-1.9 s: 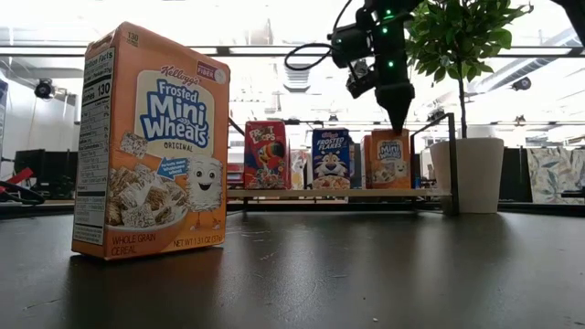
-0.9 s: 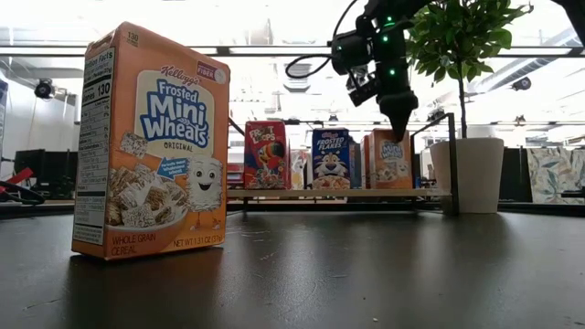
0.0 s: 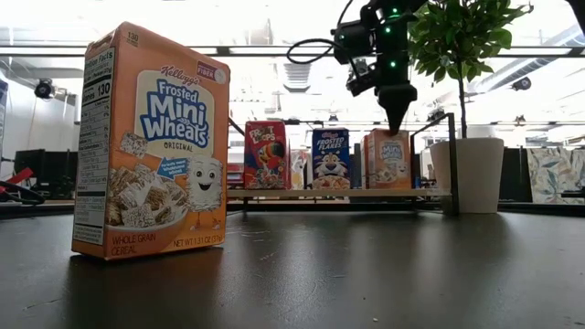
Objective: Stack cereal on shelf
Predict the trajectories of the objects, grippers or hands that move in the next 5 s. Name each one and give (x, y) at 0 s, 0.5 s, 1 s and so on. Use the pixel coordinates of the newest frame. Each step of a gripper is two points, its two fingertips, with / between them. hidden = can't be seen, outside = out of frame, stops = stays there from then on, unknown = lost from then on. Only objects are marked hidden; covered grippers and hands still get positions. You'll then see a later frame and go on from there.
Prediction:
right gripper: (394, 135)/(392, 134) (395, 136)/(394, 135) (398, 136)/(396, 135) (400, 136)/(398, 135) (411, 133)/(409, 133) (415, 131)/(412, 130) (408, 132)/(405, 131) (393, 114)/(390, 113) (378, 116)/(375, 115) (363, 123)/(360, 122) (355, 108)/(353, 107)

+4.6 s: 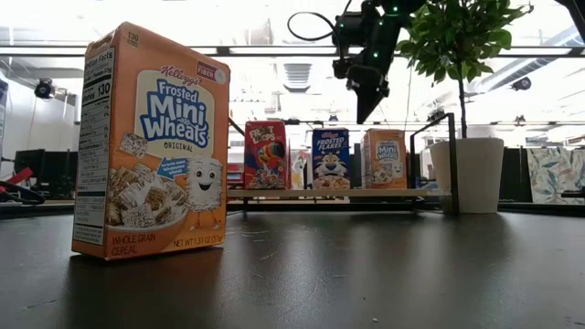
orange Mini-Wheats cereal box: (151, 144) (151, 144) (151, 144) (151, 144) (151, 144) (151, 144) (151, 144) (151, 144) (150, 144) (150, 143) (234, 115)
left gripper: outside outside outside outside (162, 9)/(179, 6) (159, 6)/(179, 35) (163, 16)/(180, 58) (175, 35)/(182, 64) (173, 52)/(178, 70) (168, 68)/(171, 76) (241, 61)/(241, 63)
right gripper: (360, 124)/(357, 123) (354, 104)/(352, 102) (348, 84)/(346, 82) (348, 62)/(346, 59) (372, 35)/(370, 32) (386, 39)/(383, 35) (390, 54)/(387, 49) (393, 62)/(389, 58) (394, 67)/(390, 63) (396, 71)/(392, 67) (414, 50)/(410, 45)

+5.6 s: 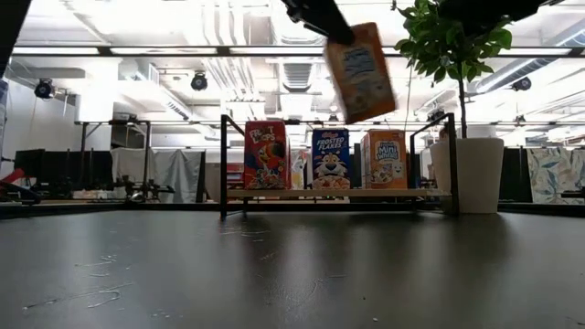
orange Mini-Wheats cereal box: (359, 74) (376, 119) (387, 138) (372, 146) (361, 153) (362, 153) (367, 154) (371, 154) stops
left gripper: (351, 45)/(348, 41) (370, 97)/(367, 94) (381, 116)/(377, 113) (387, 117)/(381, 93) (387, 114)/(381, 78) (369, 100)/(366, 87) (358, 116)/(358, 110) (346, 126)/(349, 124) (331, 96)/(334, 94) (309, 71)/(312, 68) (276, 54)/(280, 51)
right gripper: (441, 16)/(438, 11) (439, 11)/(436, 6) (439, 8)/(436, 4) (439, 8)/(436, 4) (439, 9)/(436, 4) (439, 10)/(436, 5) (439, 10)/(436, 5) (438, 12)/(435, 7) (432, 22)/(429, 17) (417, 29)/(414, 25) (386, 33)/(383, 30)

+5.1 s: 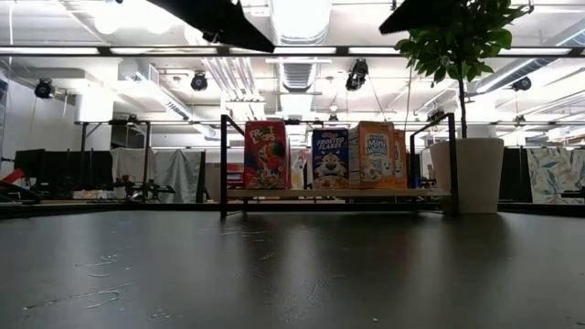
orange Mini-Wheats cereal box: (372, 154) (372, 154) (372, 154) (372, 154) (372, 154) (376, 154) (386, 154) (394, 154) stops
right gripper: (382, 34)/(378, 30) (373, 79)/(370, 76) (368, 93)/(365, 90) (364, 102)/(361, 99) (367, 120)/(363, 116) (373, 134)/(369, 130) (383, 137)/(379, 133) (392, 138)/(388, 134) (390, 140)/(386, 135) (390, 138)/(385, 134) (384, 126)/(380, 123)

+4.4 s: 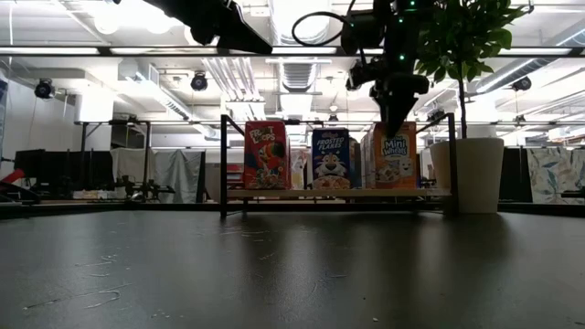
left gripper: (270, 54)/(273, 50) (270, 54)/(273, 50) (270, 54)/(273, 50) (269, 56)/(272, 52) (267, 60)/(271, 56) (267, 60)/(270, 57) (266, 62)/(269, 58) (262, 55)/(266, 51) (222, 23)/(230, 19) (99, 30)/(114, 27) (9, 52)/(16, 49)
right gripper: (390, 140)/(386, 135) (385, 128)/(381, 125) (378, 114)/(375, 113) (385, 114)/(383, 112) (408, 134)/(406, 133) (397, 135)/(395, 133) (380, 130)/(377, 128) (356, 104)/(353, 101) (340, 85)/(336, 81) (346, 62)/(343, 57) (348, 63)/(345, 58)

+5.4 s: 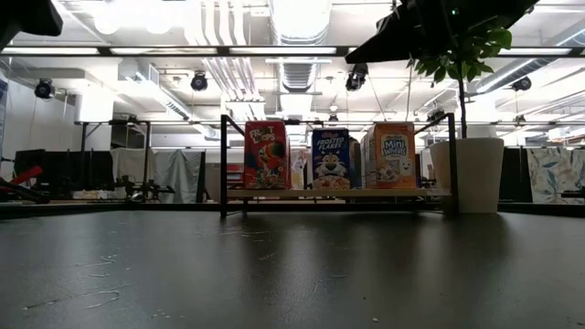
blue Frosted Flakes cereal box: (0, 148) (0, 148) (0, 134) (229, 41) (277, 80) (324, 118) (332, 137) (330, 140) (327, 142) (318, 143) (323, 151)
left gripper: (0, 57)/(0, 52) (0, 88)/(0, 84) (0, 71)/(4, 66) outside outside (325, 106)/(324, 101) (326, 116)/(323, 111) (325, 118)/(322, 113) (326, 119)/(322, 115) (332, 118)/(325, 113) (334, 126)/(328, 122)
right gripper: (348, 64)/(345, 59) (349, 66)/(346, 61) (356, 70)/(353, 67) (390, 64)/(387, 59) (395, 61)/(392, 57) (399, 58)/(397, 54) stops

